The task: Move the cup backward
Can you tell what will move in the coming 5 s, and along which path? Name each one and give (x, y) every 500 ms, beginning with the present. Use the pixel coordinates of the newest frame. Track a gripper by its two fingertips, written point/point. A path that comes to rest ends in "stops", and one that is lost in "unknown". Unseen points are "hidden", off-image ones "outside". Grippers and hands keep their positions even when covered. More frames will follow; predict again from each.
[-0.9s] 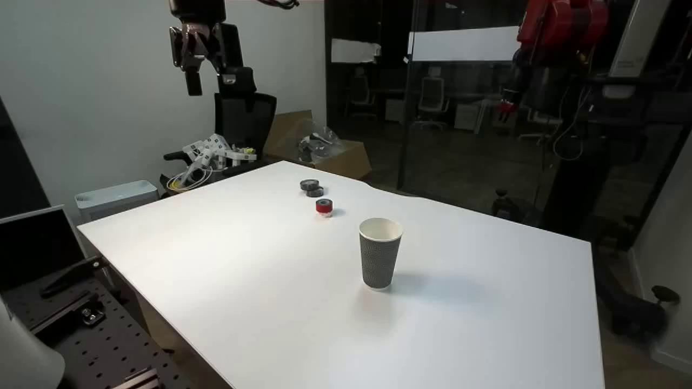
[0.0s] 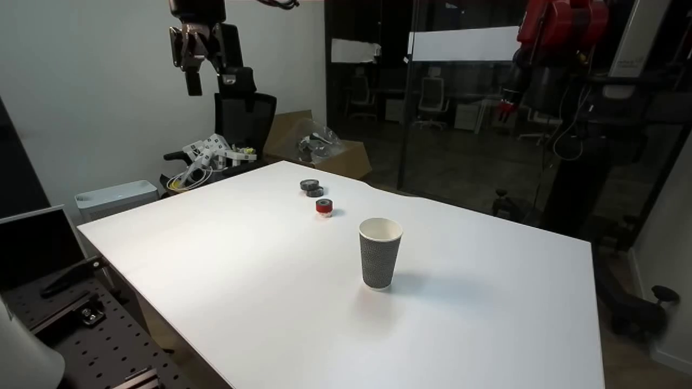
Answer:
black two-finger gripper: (195, 94)/(230, 88) (200, 100)/(244, 98) (214, 118)/(268, 117) (247, 125)/(297, 122) (272, 146)/(321, 143) (294, 174)/(342, 170) (316, 201)/(363, 198) (334, 219)/(382, 216) (343, 231)/(392, 230) (343, 239)/(390, 237) (356, 245)/(384, 242)

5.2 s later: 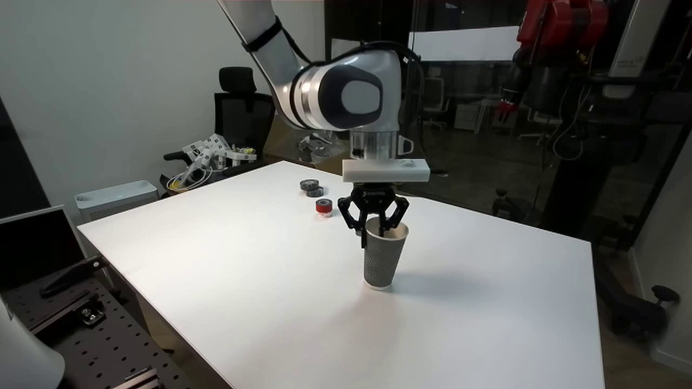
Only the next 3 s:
gray paper cup: (383, 253) (393, 239) (390, 227) (380, 216) (370, 205) stops
black two-finger gripper: (363, 246)/(382, 244) (374, 234)/(382, 233) (371, 223)/(375, 222) (362, 211)/(366, 211) (354, 200)/(357, 200) (352, 203)/(360, 202) (350, 206)/(364, 204)

